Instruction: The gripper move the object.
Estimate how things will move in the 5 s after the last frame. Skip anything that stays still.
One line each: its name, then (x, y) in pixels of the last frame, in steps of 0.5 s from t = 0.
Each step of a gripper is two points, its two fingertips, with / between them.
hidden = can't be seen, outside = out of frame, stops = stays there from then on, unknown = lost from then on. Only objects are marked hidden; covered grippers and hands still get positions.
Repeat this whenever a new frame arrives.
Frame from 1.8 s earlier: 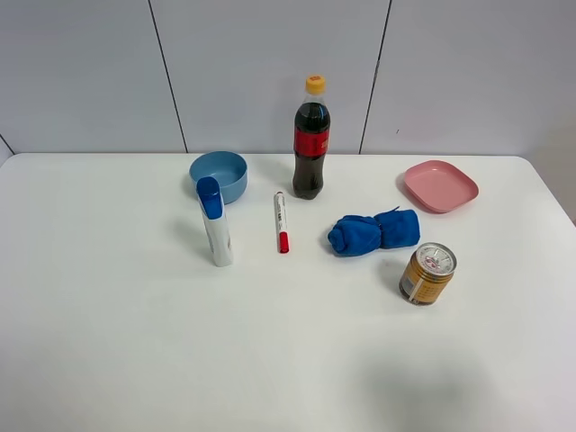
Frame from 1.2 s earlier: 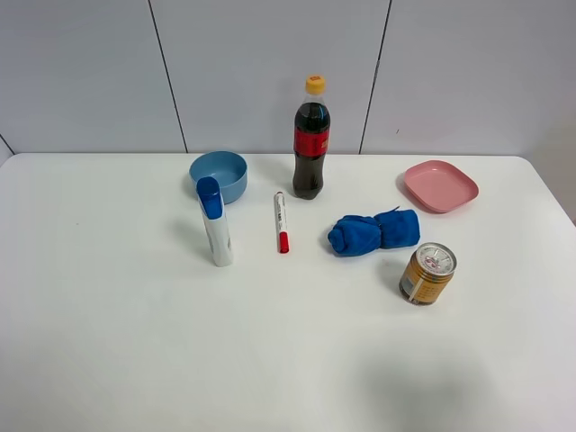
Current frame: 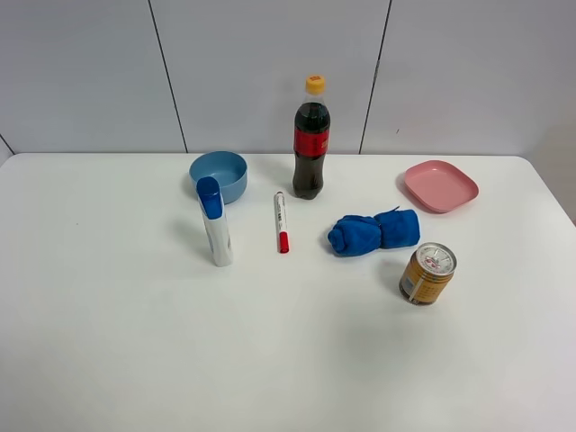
black robot gripper: outside outside outside (451, 226)/(519, 196) (451, 223)/(519, 193) (433, 244)/(495, 215) (410, 263)/(464, 234) (407, 279)/(459, 251) (410, 285)/(456, 258) (413, 291)/(453, 265) (415, 297)/(455, 271)

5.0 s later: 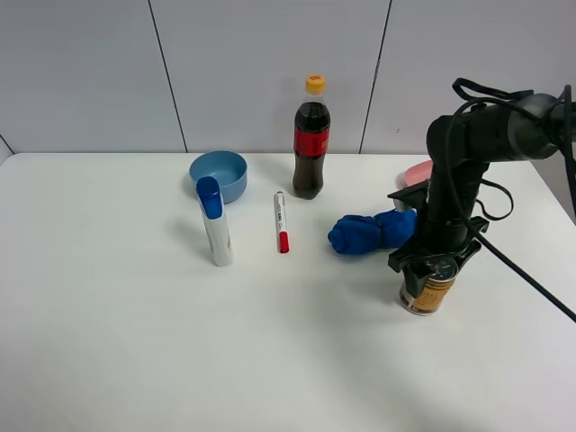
gold drink can: (429, 283) (445, 204) (429, 163) (400, 168) (387, 171) (383, 179) (374, 185) stops
black robot gripper: (415, 297)/(455, 271) (422, 213)/(476, 191) (408, 171)/(460, 157) (379, 173)/(424, 168) (367, 175)/(408, 176) (365, 180)/(404, 184) (355, 184)/(395, 191) (353, 170)/(405, 178) (374, 129)/(435, 129) (427, 75)/(504, 64) (488, 96)/(564, 81)

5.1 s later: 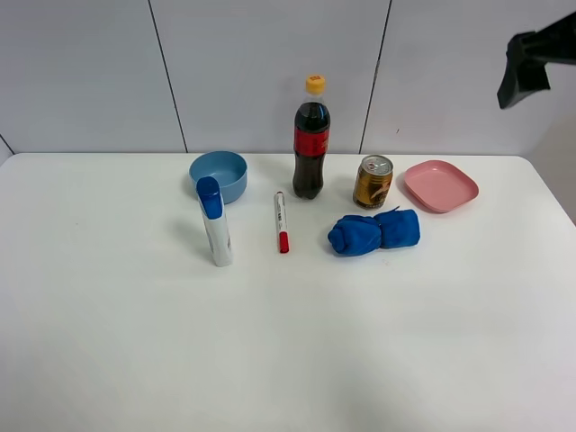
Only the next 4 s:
black robot gripper: (502, 108)/(574, 94) (525, 212)/(574, 198) outside outside outside outside outside outside outside

